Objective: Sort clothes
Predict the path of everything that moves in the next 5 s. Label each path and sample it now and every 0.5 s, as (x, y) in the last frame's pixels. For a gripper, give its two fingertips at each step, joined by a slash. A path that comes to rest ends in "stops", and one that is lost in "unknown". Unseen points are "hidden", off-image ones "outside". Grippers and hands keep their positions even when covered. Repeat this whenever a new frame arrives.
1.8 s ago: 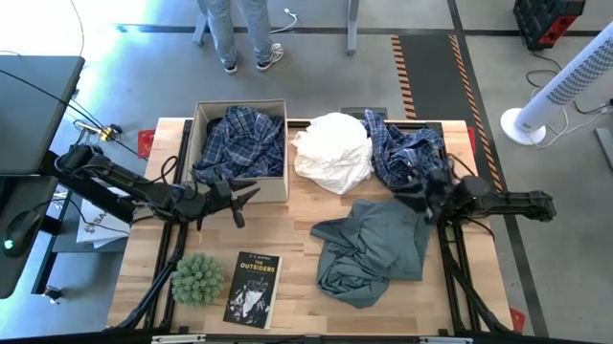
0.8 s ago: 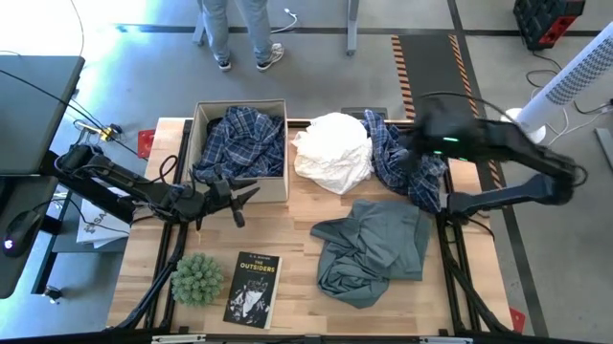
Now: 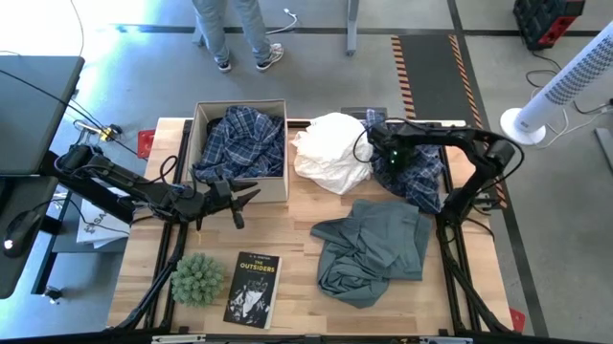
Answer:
blue plaid shirt: (406, 161) (396, 146) (377, 48) (309, 85) (242, 121) (239, 128) (239, 129) (239, 129) (239, 135) (240, 142) (242, 140)
robot's left gripper: (258, 184)/(260, 190) (258, 184)/(261, 190) (256, 178)/(258, 185) (231, 181)/(233, 189) (220, 164)/(224, 171) (215, 143)/(220, 148) (201, 109)/(201, 109) (230, 93)/(230, 93) (247, 134)/(247, 134) (257, 161)/(257, 161) (250, 123)/(250, 123)
robot's right gripper: (388, 183)/(399, 173) (393, 144)/(395, 143) (389, 45)/(389, 43) (272, 73)/(273, 72) (239, 145)/(240, 144) (251, 149)/(252, 138) (301, 166)/(301, 152) (334, 193)/(335, 177) (335, 205)/(338, 190) (324, 213)/(326, 197) (324, 212)/(326, 197)

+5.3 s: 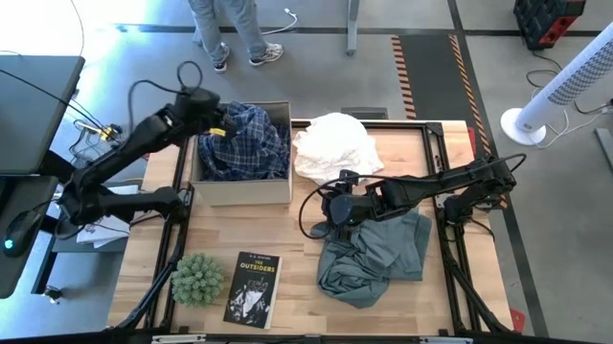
blue plaid shirt: (243, 140) (247, 146) (250, 140) (250, 143) stops
robot's left gripper: (225, 109)/(225, 109) (240, 135)/(240, 135) (247, 115)/(247, 115) (269, 127)/(269, 127) (271, 138)/(271, 138) (261, 116)/(261, 116) (262, 101)/(264, 103) (274, 130)/(274, 130) (257, 114)/(257, 114) (266, 162)/(266, 162) (276, 190)/(276, 190)
robot's right gripper: (324, 212)/(326, 197) (323, 212)/(326, 197) (322, 213)/(324, 198) (319, 214)/(321, 198) (320, 214)/(321, 199) (320, 213)/(322, 198) (320, 209)/(323, 194) (324, 213)/(327, 197) (344, 210)/(347, 194) (370, 244)/(373, 230) (362, 246)/(365, 239)

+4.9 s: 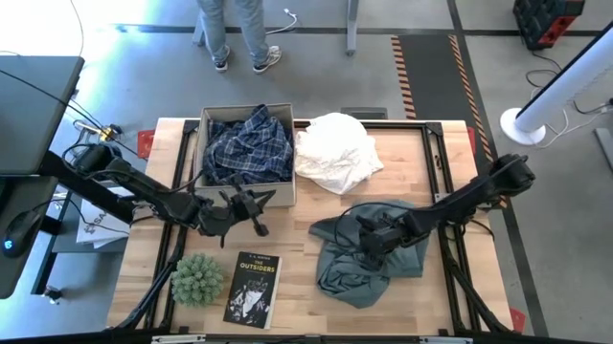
gray-green shirt: (371, 249) (360, 234) (343, 201) (337, 214) (336, 228) (336, 230) (312, 195) (243, 93) (252, 118) (262, 143) (262, 156)
robot's left gripper: (276, 190)/(276, 190) (275, 197)/(275, 197) (266, 197)/(266, 197) (298, 201)/(298, 218) (345, 210)/(342, 233) (357, 236)/(355, 242) (318, 156)/(318, 156) (185, 3)/(185, 4) (271, 94)/(271, 94) (262, 86)/(262, 86) (243, 141)/(243, 141)
robot's right gripper: (364, 251)/(367, 240) (357, 220)/(357, 220) (357, 162)/(357, 162) (350, 183)/(350, 183) (340, 206)/(340, 206) (340, 211)/(340, 210) (373, 232)/(370, 214) (365, 217)/(366, 200) stops

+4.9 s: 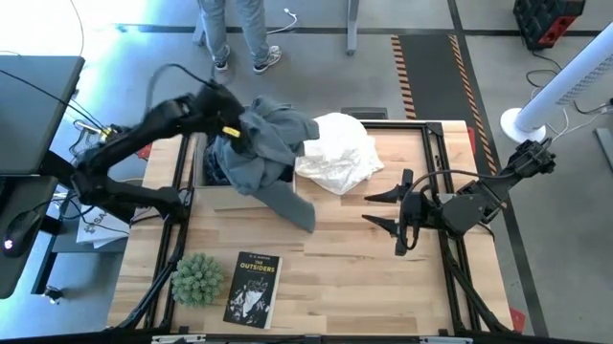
gray-green shirt: (265, 155) (249, 161) (251, 155) (250, 161) (250, 166) (248, 164) (247, 161) (245, 159) (245, 154) (243, 151) (244, 142)
robot's left gripper: (246, 126)/(246, 126) (228, 155)/(229, 155) (212, 106)/(219, 113) (271, 108)/(274, 113) (271, 151)/(271, 151) (264, 124)/(264, 124) (258, 198)/(256, 205) (259, 215)/(249, 223) (269, 194)/(263, 198) (255, 157)/(256, 157) (243, 135)/(243, 135)

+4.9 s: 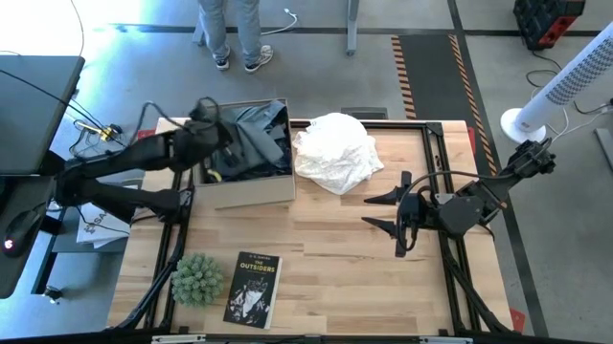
robot's left gripper: (235, 123)/(235, 123) (248, 151)/(249, 153) (238, 112)/(246, 121) (242, 141)/(248, 150) (222, 134)/(228, 143) (262, 112)/(267, 117) (272, 134)/(274, 135) (255, 115)/(256, 116) (256, 141)/(257, 142) (258, 133)/(258, 134) (247, 137)/(248, 137)
robot's right gripper: (362, 218)/(364, 202) (357, 222)/(359, 206) (357, 222)/(359, 206) (357, 222)/(359, 206) (357, 222)/(359, 205) (357, 221)/(359, 205) (357, 221)/(359, 205) (357, 221)/(359, 205) (357, 221)/(359, 204) (356, 217)/(358, 202) (340, 162)/(345, 153)

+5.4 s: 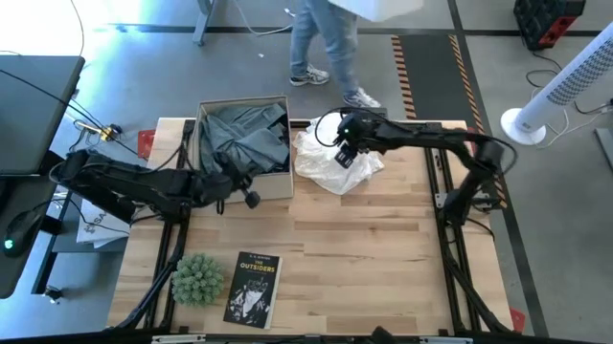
crumpled white garment: (334, 153) (338, 172) (341, 191) (345, 210) stops
white sock: hidden hidden hidden (330, 139) (336, 148) (292, 122) (242, 113) (249, 122) (256, 131) stops
robot's left gripper: (261, 165)/(261, 165) (267, 183)/(267, 183) (269, 185)/(269, 185) (270, 185)/(270, 185) (270, 186)/(270, 186) (244, 189)/(244, 189) (228, 188)/(228, 188) (227, 176)/(227, 176) (248, 157)/(248, 157) (262, 131)/(262, 131) (263, 144)/(263, 144)
robot's right gripper: (343, 148)/(348, 142) (356, 215)/(359, 207) (350, 194)/(354, 185) (330, 140)/(336, 135) (333, 147)/(334, 146) (300, 125)/(301, 125) (248, 110)/(248, 110) (268, 148)/(270, 141) (283, 144)/(286, 132) (328, 166)/(334, 153) (332, 194)/(337, 181)

